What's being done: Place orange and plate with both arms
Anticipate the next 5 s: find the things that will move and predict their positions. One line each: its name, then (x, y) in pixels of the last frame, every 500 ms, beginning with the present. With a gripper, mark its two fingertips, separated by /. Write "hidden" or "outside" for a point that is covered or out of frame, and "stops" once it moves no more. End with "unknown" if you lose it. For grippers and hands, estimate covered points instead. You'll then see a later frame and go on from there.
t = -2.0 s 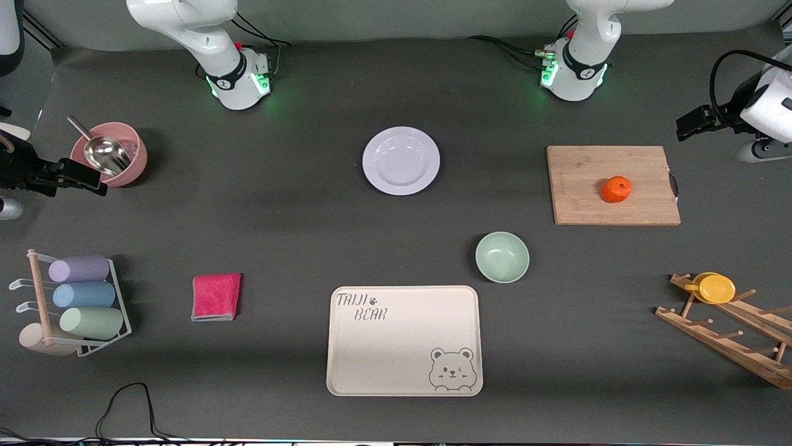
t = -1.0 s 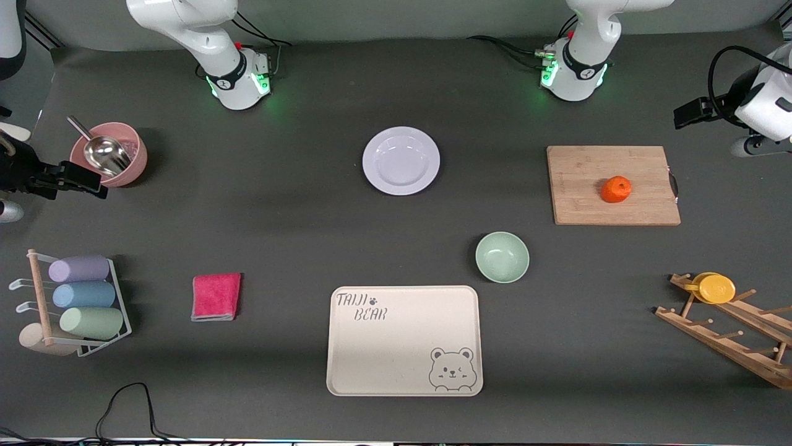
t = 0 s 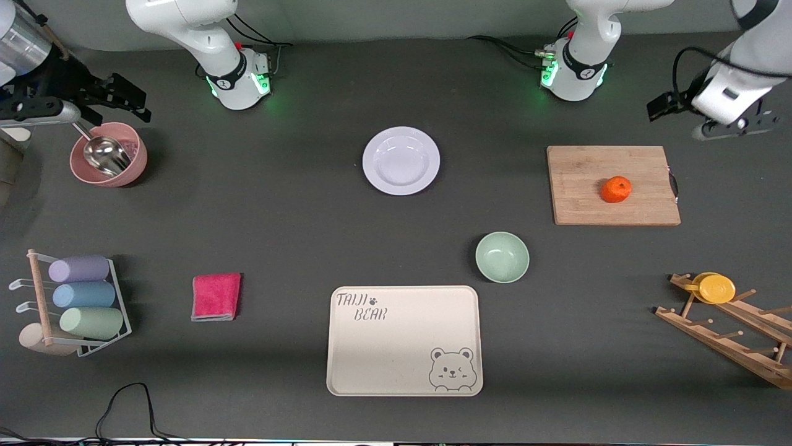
orange: (616, 190) (616, 190) (616, 190) (615, 190) (614, 190) (613, 191) (622, 188) (654, 172) (626, 154) (517, 152) (445, 162)
robot's left gripper: (652, 119)/(696, 112) (626, 161)/(661, 154) (615, 174)/(648, 168) (606, 184)/(637, 177) (602, 187)/(631, 180) (604, 187)/(626, 182) (605, 185)/(628, 180) (641, 171)/(669, 165) (646, 133)/(677, 126) (504, 147)/(533, 137) (434, 158)/(458, 149)
robot's right gripper: (104, 123)/(149, 119) (162, 130)/(198, 123) (238, 157)/(263, 145) (287, 168)/(302, 154) (308, 179)/(317, 164) (322, 176)/(326, 160) stops

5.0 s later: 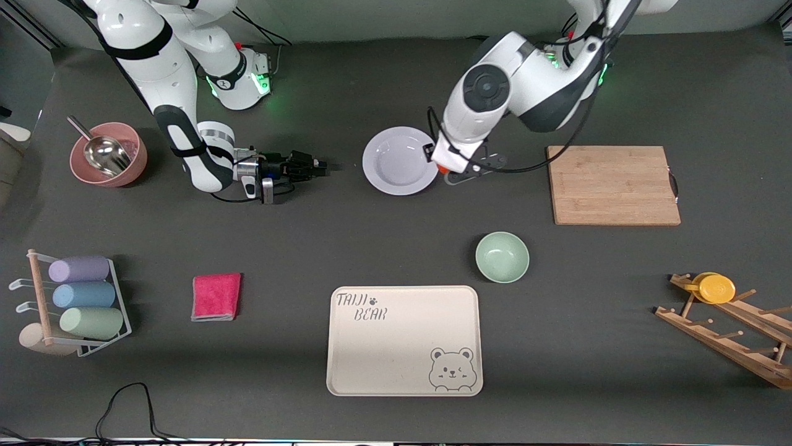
orange: (445, 162) (409, 159) (405, 160) stops
robot's left gripper: (434, 158)/(458, 149) (399, 156)/(420, 147) (391, 158)/(411, 149) (390, 159)/(412, 150) (386, 163)/(413, 150) (419, 182)/(450, 167) (519, 205)/(557, 193) (642, 205)/(686, 196) (662, 176)/(712, 167) (663, 170)/(713, 161) (664, 180)/(714, 172)
robot's right gripper: (326, 172)/(327, 165) (326, 172)/(327, 165) (326, 172)/(327, 166) (326, 173)/(327, 166) (326, 173)/(328, 166) (335, 178)/(336, 171) (358, 178)/(360, 172) (373, 173)/(375, 166) (376, 171)/(377, 168) (376, 173)/(376, 172) (375, 179)/(375, 179)

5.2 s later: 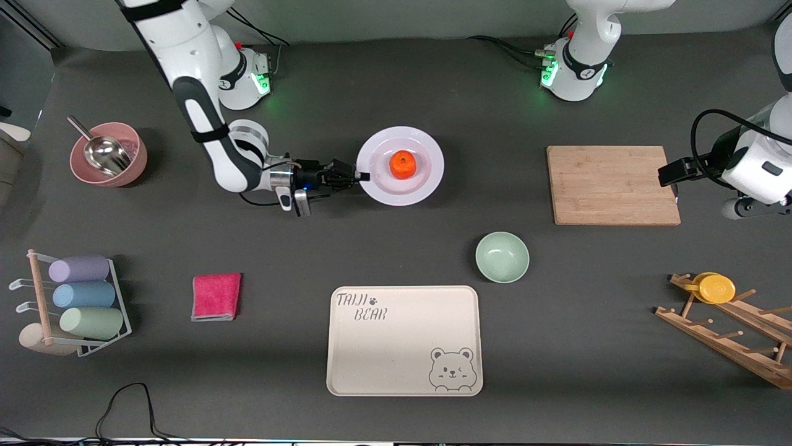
orange: (402, 165) (398, 196) (400, 261) (401, 312) (399, 338) (402, 331) (405, 324) stops
pale lavender plate: (400, 166) (395, 198) (398, 263) (399, 315) (397, 340) (400, 333) (402, 325) stops
robot's right gripper: (371, 178)/(371, 177) (362, 207)/(362, 207) (361, 275)/(362, 275) (359, 330)/(360, 330) (361, 347)/(362, 347) (368, 337)/(368, 337) (369, 332)/(369, 332) (370, 333)/(371, 332) (368, 334)/(371, 332) (362, 334)/(367, 331) (326, 338)/(335, 334)

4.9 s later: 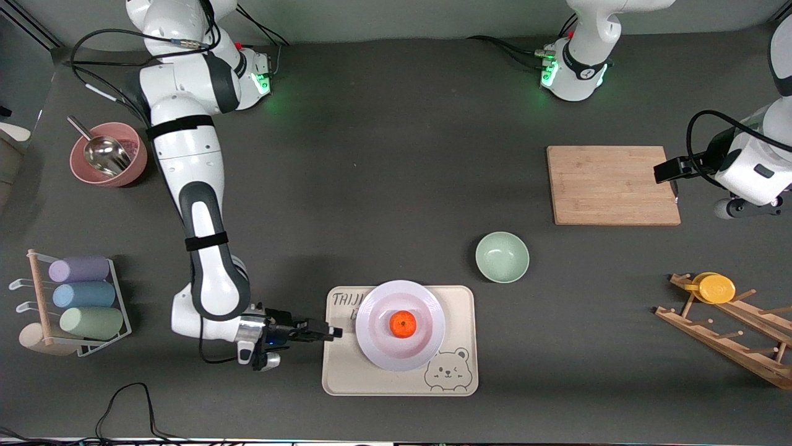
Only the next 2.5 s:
robot's left gripper: (659, 178)/(709, 170) (660, 177)/(710, 168) (658, 178)/(707, 170) (656, 179)/(705, 170) (658, 163)/(706, 153) (653, 165)/(700, 156)
robot's right gripper: (333, 337)/(341, 334) (275, 324)/(296, 320) (173, 271)/(207, 266) (81, 217)/(124, 214) (66, 203)/(112, 201) (59, 201)/(106, 200)

